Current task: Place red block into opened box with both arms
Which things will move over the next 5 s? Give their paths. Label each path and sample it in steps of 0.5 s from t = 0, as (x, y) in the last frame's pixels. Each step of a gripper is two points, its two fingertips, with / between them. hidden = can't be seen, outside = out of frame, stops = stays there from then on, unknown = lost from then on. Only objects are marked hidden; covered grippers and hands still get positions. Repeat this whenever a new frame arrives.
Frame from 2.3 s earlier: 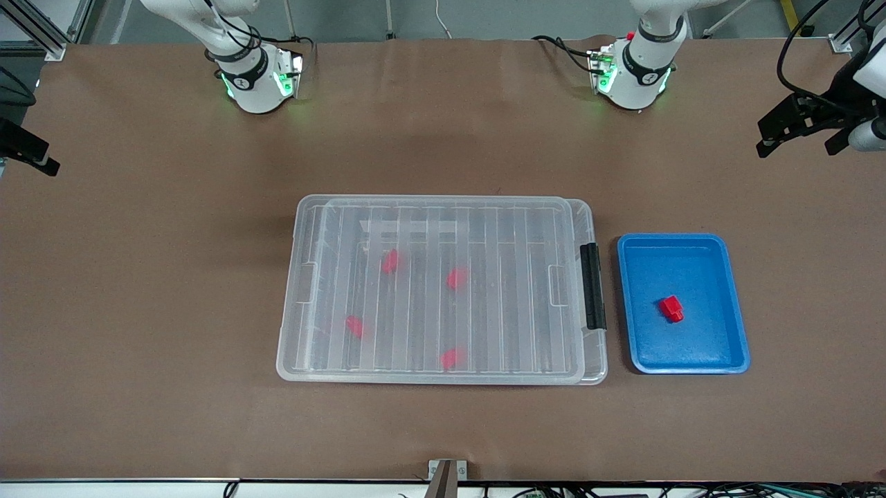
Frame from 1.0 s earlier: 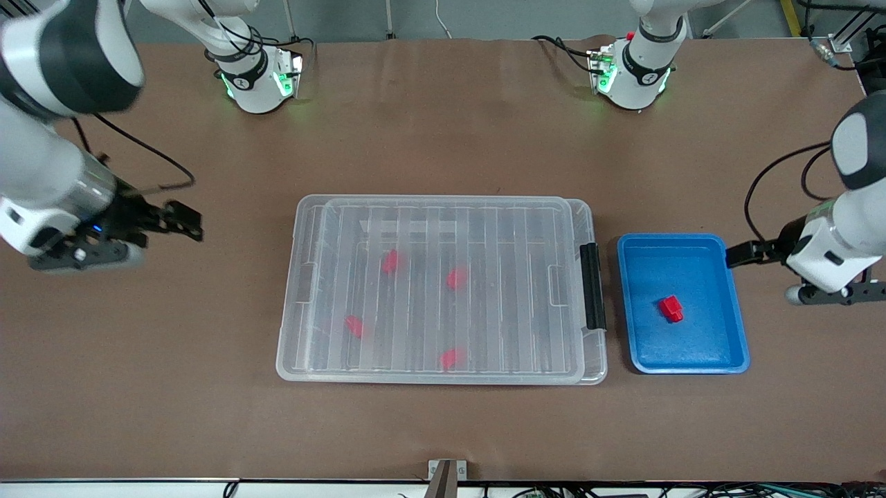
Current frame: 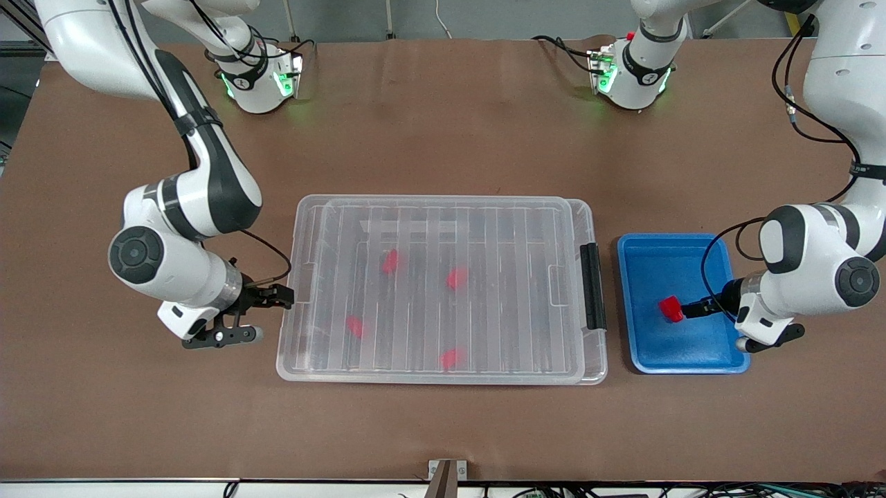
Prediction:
clear plastic lid: (433, 288) (433, 288) (416, 288) (398, 288) (383, 287) (367, 286) (359, 285) stops
red block: (671, 308) (671, 308) (672, 309) (668, 308) (626, 297) (584, 286) (562, 279) hidden hidden hidden hidden
robot's left gripper: (685, 310)/(719, 298) (668, 311)/(698, 297) (660, 308)/(681, 298) (666, 309)/(677, 304) (671, 300)/(684, 295) (593, 271)/(609, 269) (542, 276)/(556, 275) (526, 282)/(540, 283) (519, 283)/(532, 284) (509, 283)/(541, 285) (511, 283)/(549, 285)
robot's right gripper: (245, 310)/(287, 304) (255, 310)/(296, 304) (249, 312)/(291, 304) (216, 312)/(258, 302) (191, 307)/(234, 296) (173, 307)/(218, 296) (100, 258)/(156, 259) (13, 186)/(66, 195) (4, 184)/(58, 192) (8, 186)/(61, 193) (13, 189)/(65, 195)

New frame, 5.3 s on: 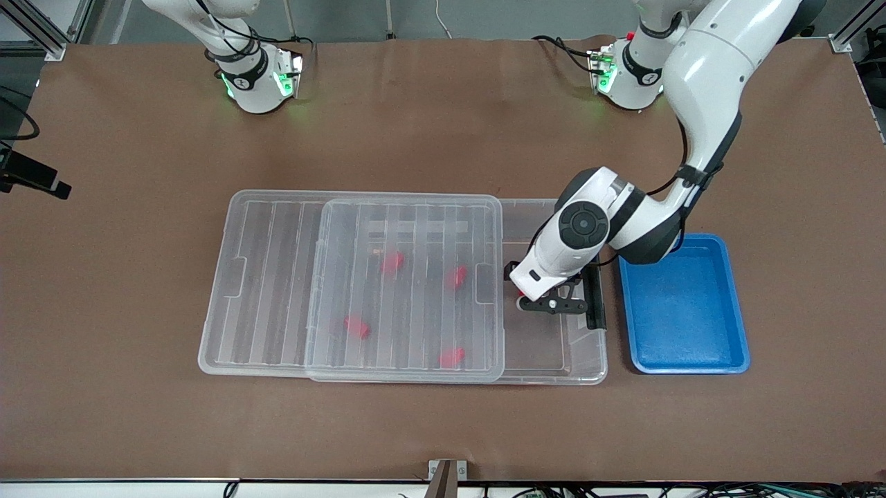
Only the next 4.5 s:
clear plastic lid: (359, 285) (359, 285) (359, 285) (359, 285) (361, 285) (395, 286) (426, 287) (439, 288) stops
robot's left gripper: (516, 280)/(556, 283) (561, 271)/(608, 270) (621, 242)/(678, 235) (720, 186)/(781, 182) (739, 146)/(801, 146) (755, 145)/(817, 144) (753, 145)/(815, 144) stops
robot's right gripper: (14, 188)/(67, 193) (13, 189)/(65, 193) (108, 256)/(124, 255) (182, 274)/(183, 274) (217, 271)/(217, 271) (254, 269)/(255, 269) (285, 272)/(285, 272) (298, 275)/(298, 274) (256, 279)/(258, 279) (103, 227)/(136, 230)

